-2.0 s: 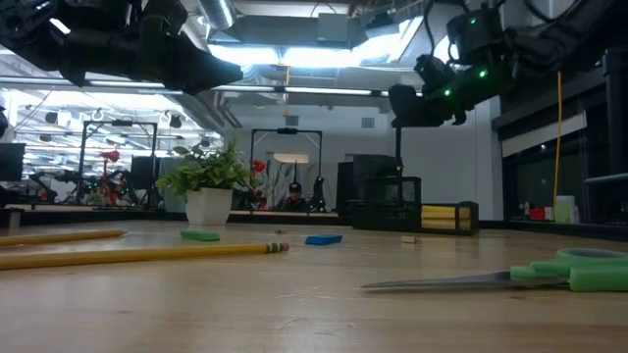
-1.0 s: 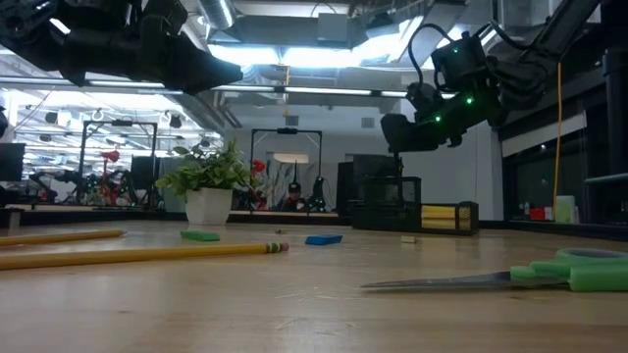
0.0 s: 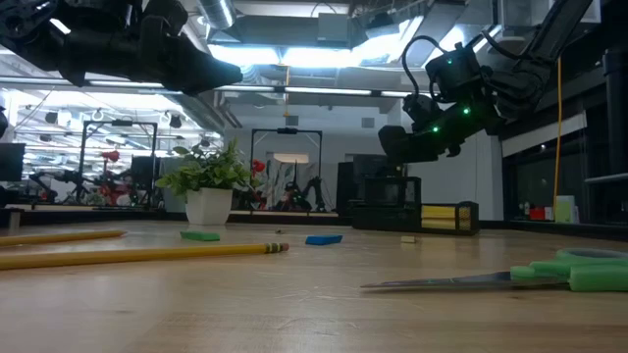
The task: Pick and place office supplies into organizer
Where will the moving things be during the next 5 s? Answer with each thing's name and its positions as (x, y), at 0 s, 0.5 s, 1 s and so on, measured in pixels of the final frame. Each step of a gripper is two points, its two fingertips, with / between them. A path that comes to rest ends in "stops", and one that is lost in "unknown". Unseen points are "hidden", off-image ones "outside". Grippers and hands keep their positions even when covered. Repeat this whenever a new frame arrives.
robot's left gripper: (242, 77)/(240, 72) (242, 77)/(240, 72) (242, 77)/(240, 72) (241, 73)/(237, 66) (202, 99)/(197, 93) (115, 107)/(107, 91) outside (32, 173)/(42, 168) (43, 188)/(57, 185) (29, 190)/(47, 186) outside/(6, 238)
robot's right gripper: (384, 161)/(395, 161) (380, 150)/(393, 151) (374, 130)/(374, 130) (351, 109)/(351, 109) (340, 94)/(340, 94) (340, 98)/(340, 98) (339, 97)/(340, 97) (341, 102)/(341, 102) (341, 102)/(341, 102) (341, 107)/(342, 107) (342, 111)/(343, 111)

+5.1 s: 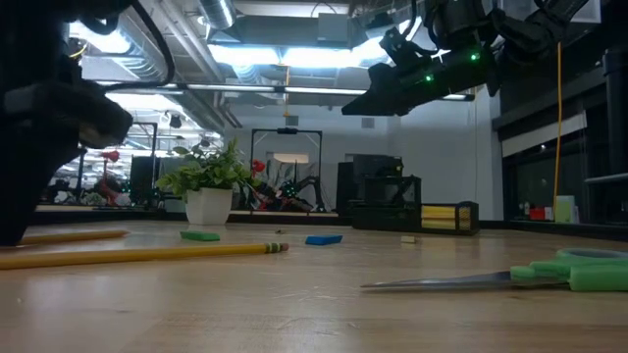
yellow pencil: (53, 238) (57, 238) (58, 238) (69, 238) (78, 225) (142, 157) (216, 112) (285, 78) (309, 59) stops
robot's left gripper: outside/(6, 243) outside outside outside (15, 233)/(17, 233) (135, 161)/(137, 161) (204, 126)/(206, 126) (280, 90)/(282, 89) (298, 80)/(299, 79) (304, 78)/(305, 78) (306, 77)/(307, 77)
robot's right gripper: (342, 111)/(343, 111) (342, 111)/(343, 111) (342, 111)/(343, 111) (342, 111)/(343, 111) (342, 111)/(343, 111) (337, 103)/(338, 103) (331, 68)/(331, 68) (331, 50)/(330, 52) (332, 28)/(329, 36) (335, 14)/(330, 23) (332, 5)/(330, 10)

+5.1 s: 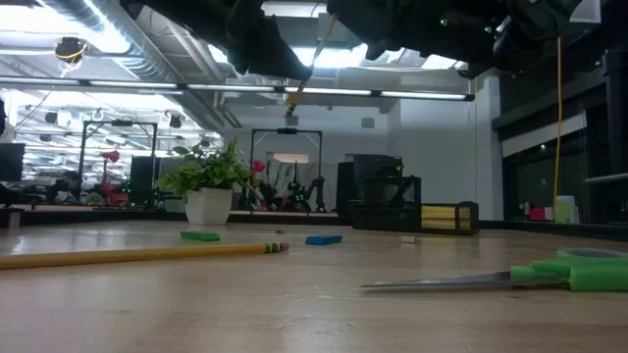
yellow pencil: (313, 61) (325, 87) (337, 113) (353, 137) (371, 144) (383, 139) (391, 150) (398, 161) (405, 173) (413, 177) (413, 177)
robot's left gripper: (308, 76)/(309, 75) (307, 78)/(309, 77) (281, 90)/(283, 90) (260, 131)/(262, 132) (258, 134)/(261, 135) (258, 135)/(261, 135) (258, 135)/(261, 135) (259, 134)/(261, 134) (262, 130)/(265, 130) stops
robot's right gripper: (330, 2)/(330, 4) (328, 7)/(328, 8) (327, 63)/(327, 64) (355, 109)/(356, 110) (364, 107)/(365, 107) (377, 98)/(379, 98) (385, 112)/(387, 113) (395, 123)/(397, 123) (398, 135)/(401, 135) (394, 134)/(398, 135) (387, 112)/(390, 113)

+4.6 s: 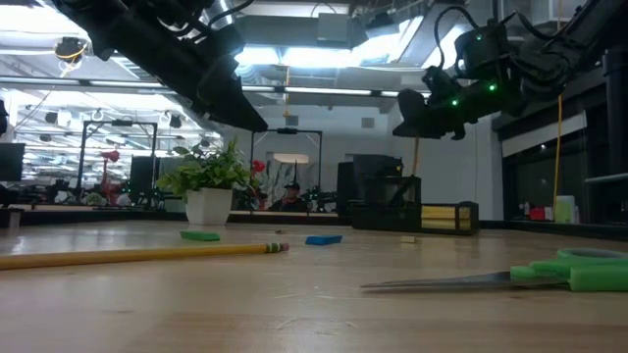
robot's left gripper: (262, 129)/(266, 129) (262, 130)/(265, 129) (271, 120)/(273, 120) (280, 106)/(281, 104) (284, 99)/(284, 97) (278, 110)/(277, 107) (278, 109)/(277, 107) (279, 108)/(279, 105) (278, 111)/(278, 107) (266, 128)/(265, 126) (266, 128)/(265, 126)
robot's right gripper: (393, 132)/(396, 133) (385, 107)/(388, 109) (366, 87)/(366, 88) (370, 91)/(370, 91) (409, 80)/(409, 81) (407, 75)/(406, 76) (407, 160)/(407, 160) (397, 181)/(397, 181) (403, 191)/(391, 190) (417, 216)/(397, 212) (417, 235)/(397, 230)

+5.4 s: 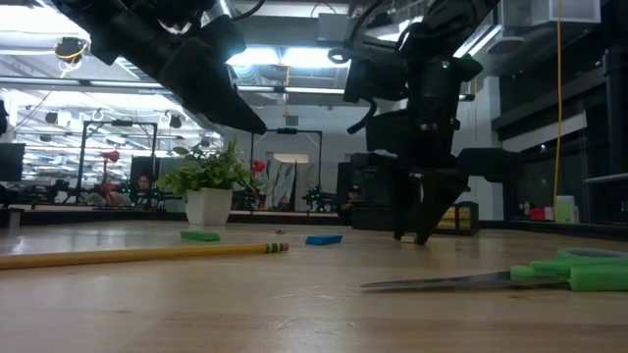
small beige eraser: (409, 239) (410, 239) (407, 237) (394, 230) (380, 209) (369, 178) hidden hidden hidden hidden hidden
robot's right gripper: (420, 251)/(400, 246) (425, 251)/(406, 248) (420, 250)/(411, 249) (398, 234)/(389, 232) (384, 213)/(377, 211) (372, 182)/(368, 179) (379, 185)/(375, 183) (376, 198)/(373, 195) (377, 201)/(374, 198) stops

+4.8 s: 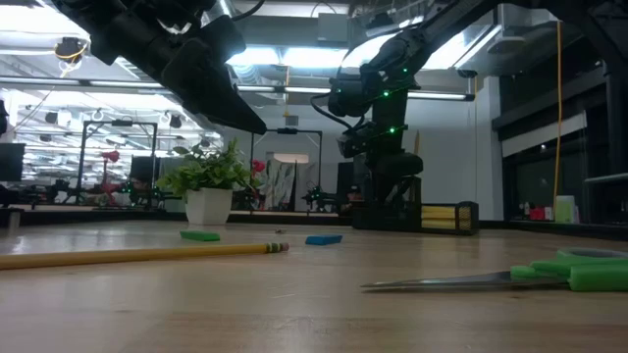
robot's left gripper: (264, 131)/(263, 129) (264, 131)/(263, 129) (264, 131)/(263, 128) (265, 131)/(263, 129) (265, 128)/(263, 125) (206, 120)/(196, 116) (180, 168)/(168, 168) (201, 203)/(180, 210) (205, 228)/(180, 236) (203, 240)/(180, 243) (198, 240)/(184, 242)
robot's right gripper: (380, 202)/(377, 199) (380, 202)/(378, 199) (382, 204)/(377, 198) (379, 199)/(379, 199) (365, 144)/(365, 144) (361, 108)/(361, 108) (341, 110)/(342, 111) (331, 96)/(331, 96) stops

